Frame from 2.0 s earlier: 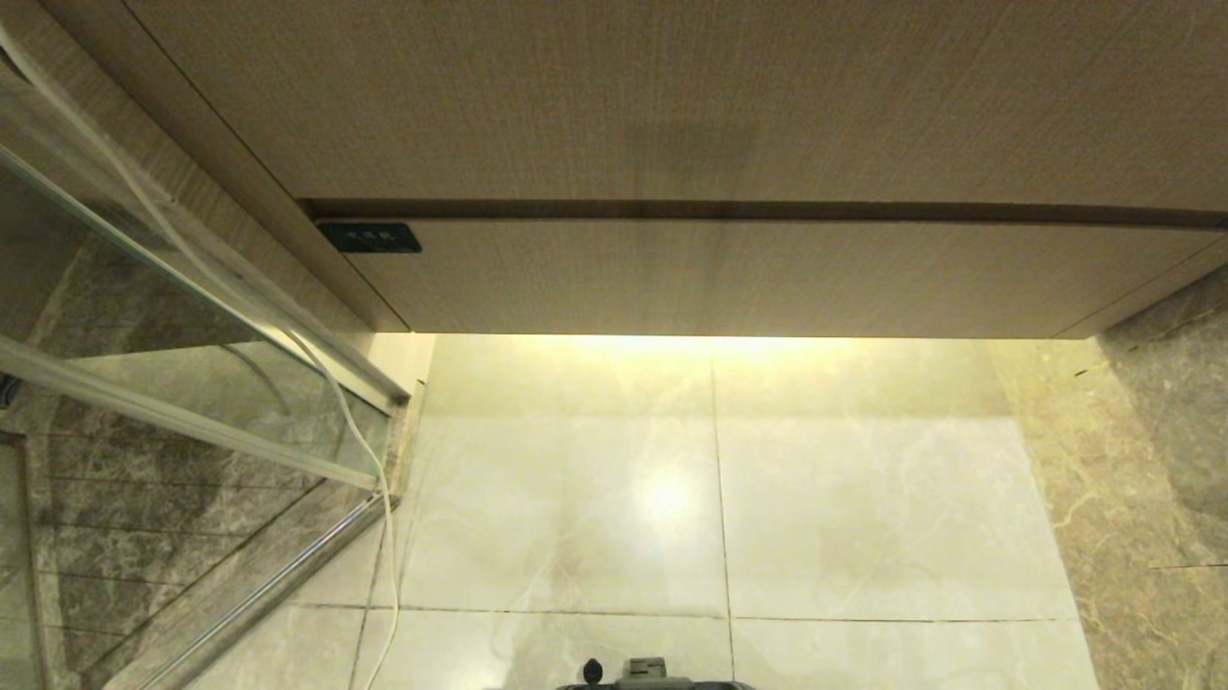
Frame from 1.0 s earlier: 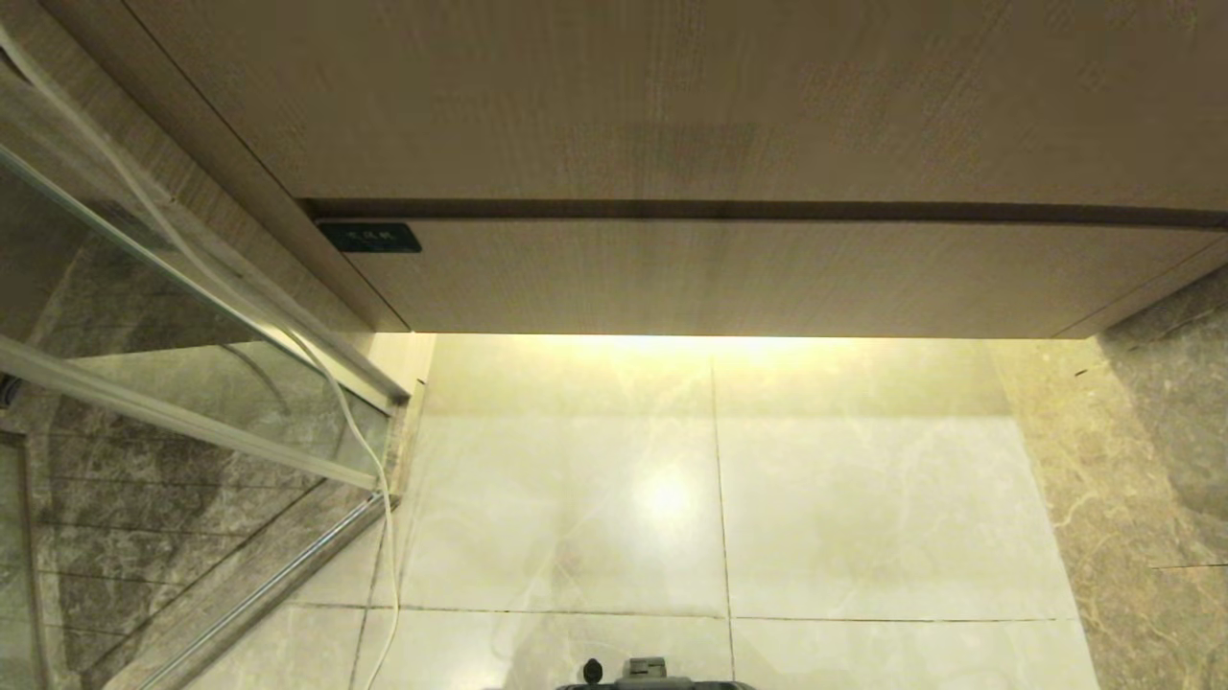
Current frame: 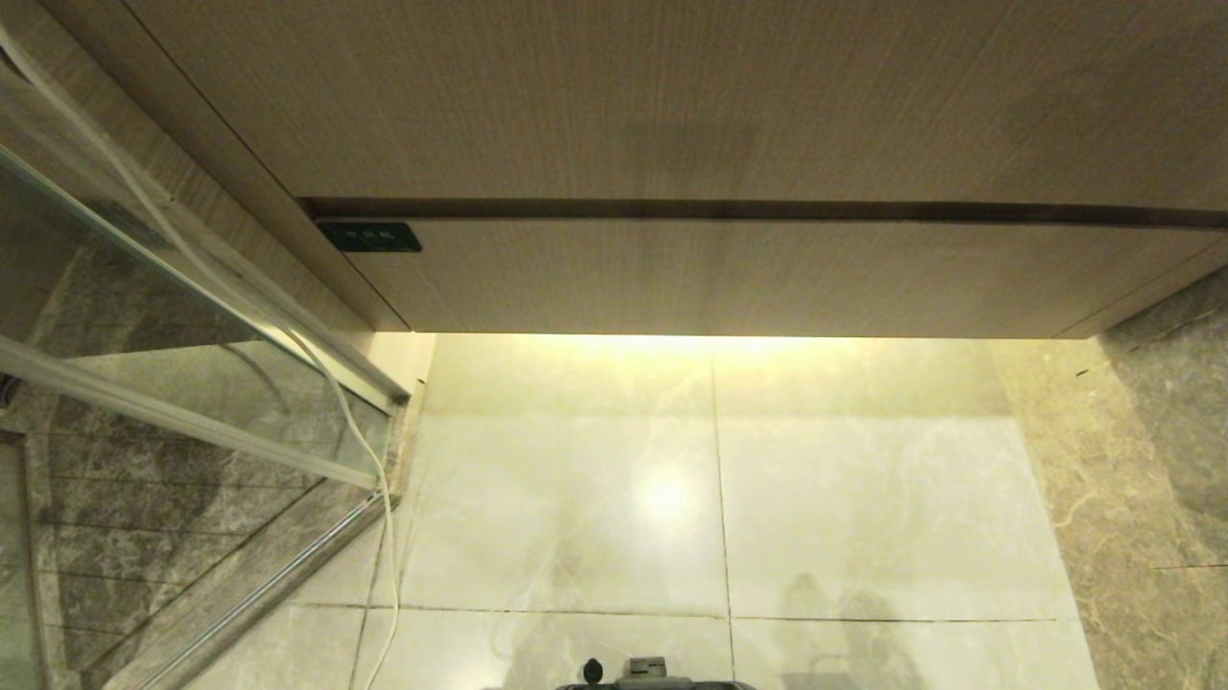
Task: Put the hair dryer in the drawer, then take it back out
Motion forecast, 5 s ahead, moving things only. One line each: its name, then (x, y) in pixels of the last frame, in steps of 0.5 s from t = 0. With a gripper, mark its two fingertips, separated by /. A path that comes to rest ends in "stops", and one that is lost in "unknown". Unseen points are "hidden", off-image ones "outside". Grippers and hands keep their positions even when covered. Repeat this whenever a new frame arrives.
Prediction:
right gripper: outside (1067, 435)/(1065, 456) (1030, 379)/(1018, 444) (984, 318)/(972, 421) (927, 264)/(912, 372) (892, 258)/(878, 360) (879, 245)/(860, 346) (872, 232)/(848, 332) (866, 222)/(837, 319) (859, 213)/(826, 306) (853, 214)/(817, 303)

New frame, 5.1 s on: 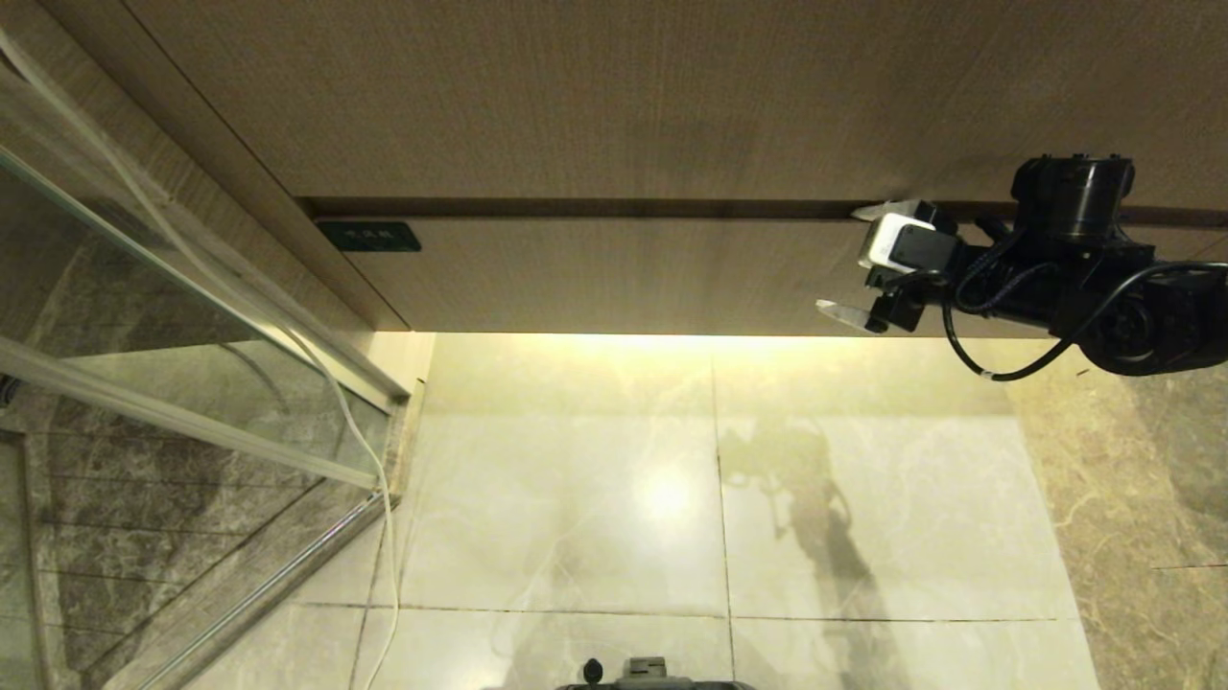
wooden drawer: (756, 268) (756, 277) (756, 286) (756, 300) (754, 326) (754, 362) (753, 395) (752, 427) stops
right gripper: (852, 215)/(816, 303) (853, 232)/(821, 321) (853, 249)/(827, 339) (859, 283)/(841, 373) (875, 350)/(871, 440) (1004, 412)/(992, 509) (1107, 464)/(1101, 560) (1181, 518)/(1188, 612) outside outside outside

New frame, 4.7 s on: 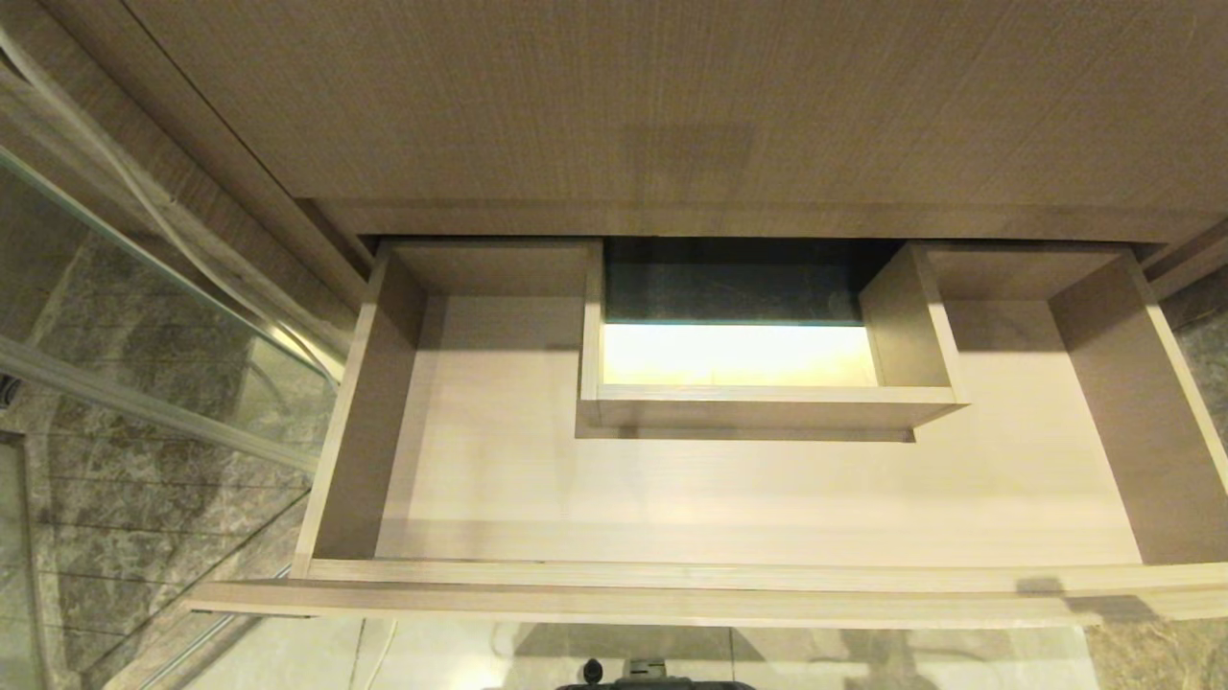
wooden drawer: (752, 433) (752, 433) (752, 433) (752, 433) (752, 433) (778, 432) (808, 431) (810, 427) (810, 426) (831, 434) (894, 458)

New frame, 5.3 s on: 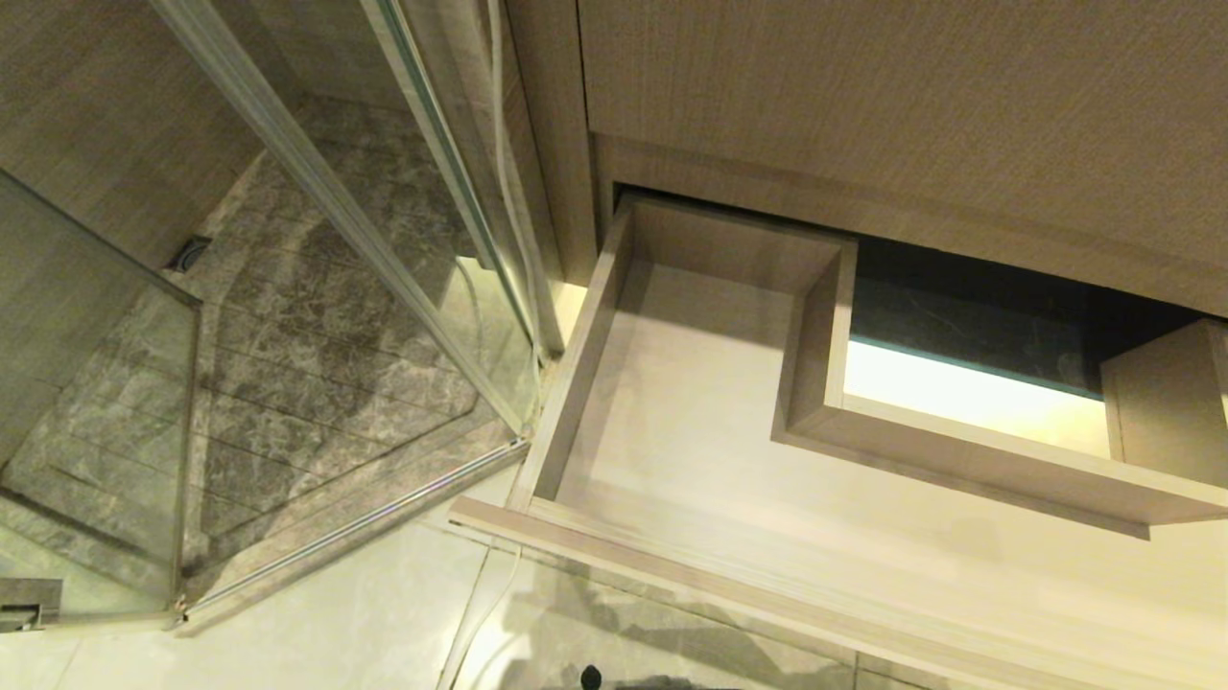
wooden drawer: (931, 475) (934, 477) (934, 477) (913, 497) (891, 507) (873, 516) (866, 521) (859, 527) (856, 530) (862, 554) (874, 587)
white hair dryer: hidden hidden hidden hidden hidden (995, 5) (948, 46) (902, 88) (881, 109) (897, 138) (924, 193)

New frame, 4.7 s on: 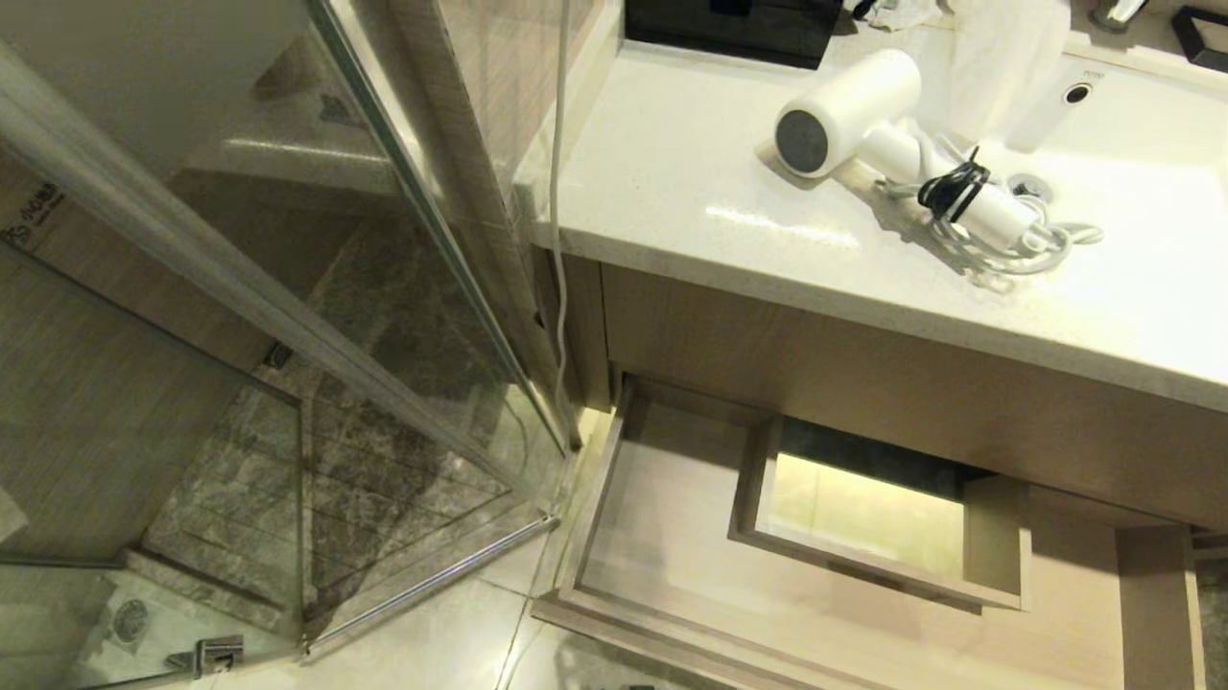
wooden drawer: (867, 571) (880, 601) (892, 631) (902, 655) stops
white hair dryer: (909, 159) (936, 223) (963, 286) (984, 337) stops
right gripper: outside outside outside outside outside outside outside (1171, 307)/(1167, 331) (1165, 310)/(1157, 360) (1129, 296)/(1096, 364) (1089, 292)/(1051, 366)

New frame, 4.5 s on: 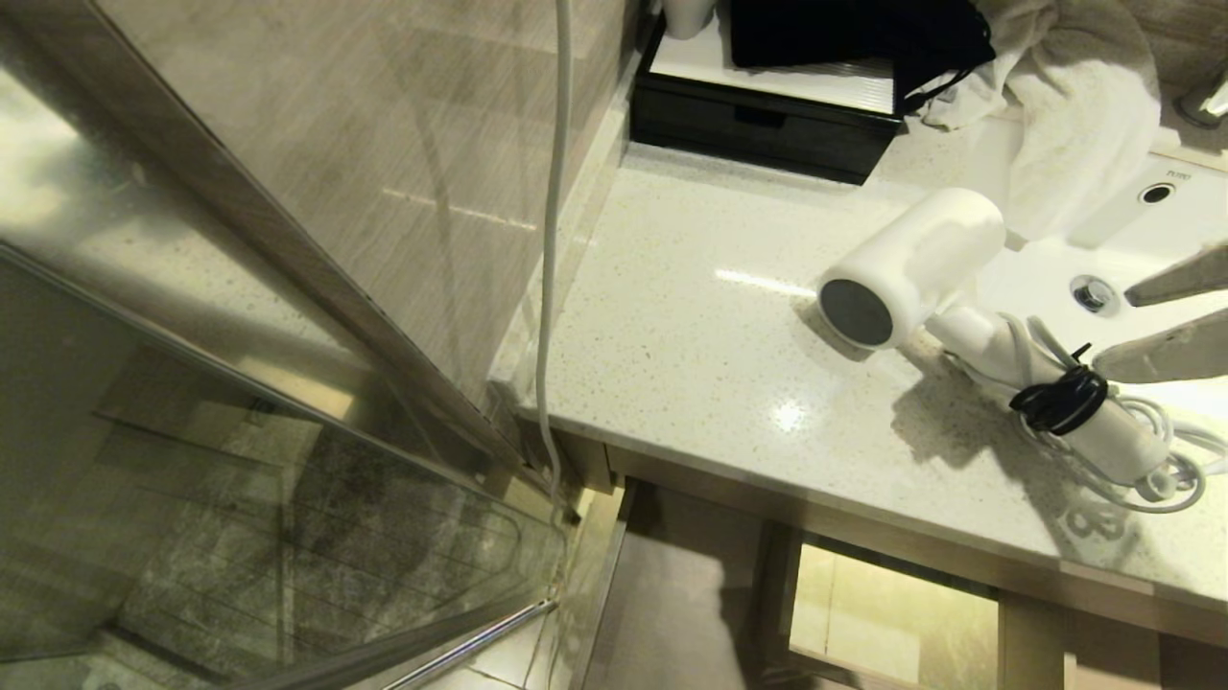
white hair dryer: (984, 337) (984, 337) (984, 337) (984, 337) (984, 337) (984, 337) (984, 337) (1003, 339) (1079, 328) (1160, 315) (1200, 309)
right gripper: (1126, 295)/(1092, 364) (1086, 291)/(1048, 366) (1047, 287)/(1004, 368) (1008, 284)/(962, 370) (984, 287)/(937, 371) (961, 290)/(913, 372) (955, 291)/(905, 368) (958, 312)/(926, 363) (1010, 319)/(986, 358) (1090, 322)/(1069, 360) (1179, 341)/(1166, 375)

